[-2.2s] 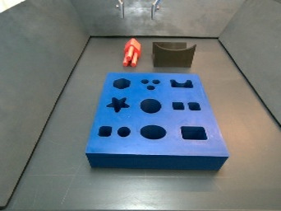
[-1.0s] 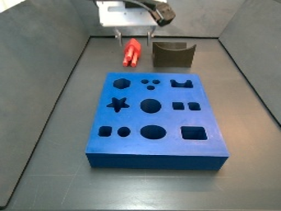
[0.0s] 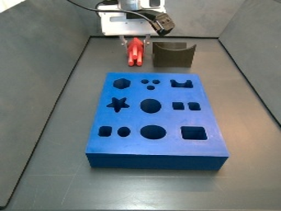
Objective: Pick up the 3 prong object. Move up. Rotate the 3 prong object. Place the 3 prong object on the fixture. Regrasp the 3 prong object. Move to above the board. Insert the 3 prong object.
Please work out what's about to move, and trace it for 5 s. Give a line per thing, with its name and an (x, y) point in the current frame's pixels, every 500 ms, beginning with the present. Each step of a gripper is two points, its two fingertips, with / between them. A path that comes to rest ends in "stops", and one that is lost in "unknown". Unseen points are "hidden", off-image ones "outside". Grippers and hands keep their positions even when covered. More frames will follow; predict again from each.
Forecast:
red three-prong object: (136, 51) (135, 52) (135, 43) (129, 40) (122, 37) (115, 34) (114, 34) (112, 34) (110, 33) (112, 32) (114, 32)
gripper: (142, 53)/(131, 53) (141, 54)/(131, 55) (142, 45)/(131, 46) (136, 36)/(125, 36) (124, 37)/(113, 38) (124, 38)/(114, 37) (124, 39)/(115, 36) (122, 39)/(117, 36) (120, 40)/(119, 35) (118, 40)/(121, 35) (117, 39)/(122, 35)

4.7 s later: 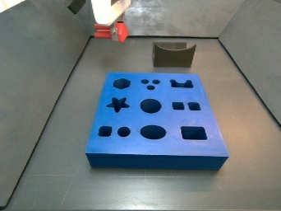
red three-prong object: (113, 32) (115, 32) (117, 31) (118, 31) (118, 32) (119, 39) (119, 45) stops
gripper: (118, 40)/(121, 35) (116, 39)/(123, 35) (115, 39)/(124, 36) (114, 38)/(125, 37) (114, 38)/(125, 37) (114, 43)/(124, 43) (115, 53)/(125, 53) (109, 48)/(132, 46) (107, 34)/(132, 33) (106, 28)/(131, 25) (107, 31)/(129, 25)

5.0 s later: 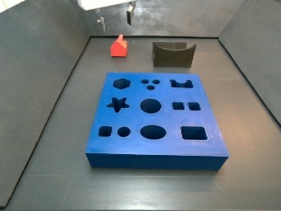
gripper: (107, 31)/(129, 25) (110, 33)/(126, 24) (113, 33)/(123, 24) (117, 33)/(119, 24) (122, 33)/(115, 24) (126, 32)/(111, 25) (129, 31)/(108, 26) (130, 29)/(106, 28) (130, 30)/(106, 30) (130, 41)/(106, 41) (130, 51)/(108, 51)

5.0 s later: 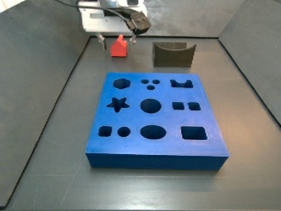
red three-prong object: (119, 47) (119, 46) (117, 33) (117, 20) (115, 4) hidden hidden hidden hidden hidden (173, 1)
gripper: (130, 51)/(108, 51) (125, 53)/(115, 53) (124, 41)/(114, 42) (124, 28)/(113, 28) (123, 12)/(111, 12) outside outside outside outside (168, 4)/(155, 5) (179, 6)/(165, 6)

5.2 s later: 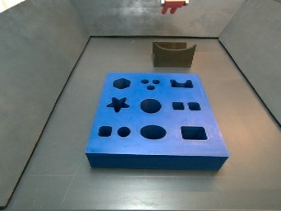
red three-prong object: (173, 1) (175, 11) (174, 37) (175, 41) (175, 43) stops
gripper: (183, 6)/(169, 6) (183, 20)/(170, 20) (182, 42)/(170, 41) (182, 47)/(170, 46) (191, 41)/(164, 40) (196, 21)/(167, 20) (202, 3)/(169, 1) (202, 2)/outside (200, 2)/outside (198, 1)/outside outside

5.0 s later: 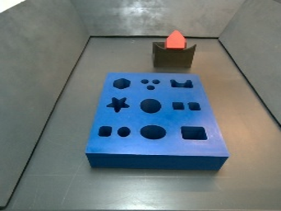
red three-prong object: (175, 44) (175, 44) (175, 44) (175, 44) (175, 44) (175, 44) (174, 43) (180, 28) (186, 9) hidden hidden
gripper: outside outside outside (189, 15)/(160, 14) (186, 32)/(160, 32) (184, 45)/(159, 45) (180, 47)/(165, 47) (183, 33)/(172, 32) (191, 12)/(180, 11) outside outside

